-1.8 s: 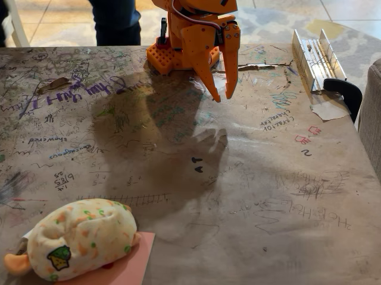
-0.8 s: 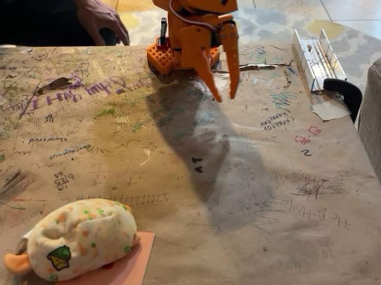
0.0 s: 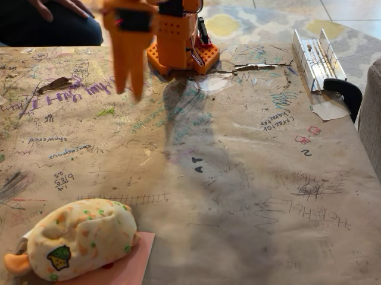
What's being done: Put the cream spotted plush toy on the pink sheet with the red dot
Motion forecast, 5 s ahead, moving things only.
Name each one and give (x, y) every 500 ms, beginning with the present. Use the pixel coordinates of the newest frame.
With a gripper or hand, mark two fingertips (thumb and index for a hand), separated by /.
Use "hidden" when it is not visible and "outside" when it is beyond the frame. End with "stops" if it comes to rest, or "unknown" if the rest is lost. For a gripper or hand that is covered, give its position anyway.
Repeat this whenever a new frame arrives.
cream spotted plush toy: (79, 240) (77, 242) (74, 231) (70, 211) (65, 163) (61, 129) (61, 129) (61, 129) (68, 127) (91, 118) (114, 108)
human hand: (49, 20)/(86, 17) outside outside (51, 206)/(75, 184) (44, 103)/(76, 87) (39, 27)/(76, 15) outside outside outside outside (46, 20)/(76, 18)
gripper: (127, 94)/(137, 107) (72, 163)/(76, 208) (168, 80)/(209, 80) (183, 111)/(223, 113) (182, 111)/(220, 112) (130, 98)/(151, 110) (49, 95)/(48, 124) (52, 121)/(62, 152) (52, 110)/(62, 139) (43, 120)/(43, 128) (95, 114)/(95, 115)

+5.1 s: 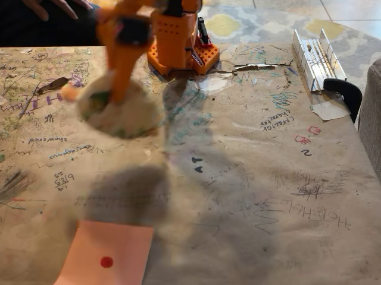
cream spotted plush toy: (117, 107) hidden (137, 24) (107, 165) (100, 191) (100, 191) (100, 191) (100, 191) (103, 166) (107, 135) (109, 161)
human hand: (46, 20)/(76, 18) (51, 19)/(80, 17) (52, 19)/(80, 18) (50, 18)/(78, 17) outside outside outside outside outside (48, 14)/(73, 16) (49, 11)/(76, 18)
gripper: (111, 106)/(112, 106) outside outside (127, 167)/(134, 203) (72, 172)/(75, 196) (102, 120)/(113, 131) (84, 163)/(102, 191) (75, 164)/(91, 188) (74, 181)/(78, 188) (96, 133)/(97, 133) (136, 29)/(136, 28)

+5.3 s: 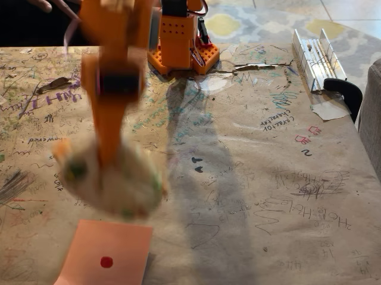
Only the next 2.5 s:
cream spotted plush toy: (111, 176) (119, 216) (117, 224) stops
gripper: (104, 155)/(104, 155) (79, 180)/(87, 227) (72, 122)/(73, 123) (112, 145)/(112, 145) (119, 188)/(119, 188) (109, 181)/(109, 181)

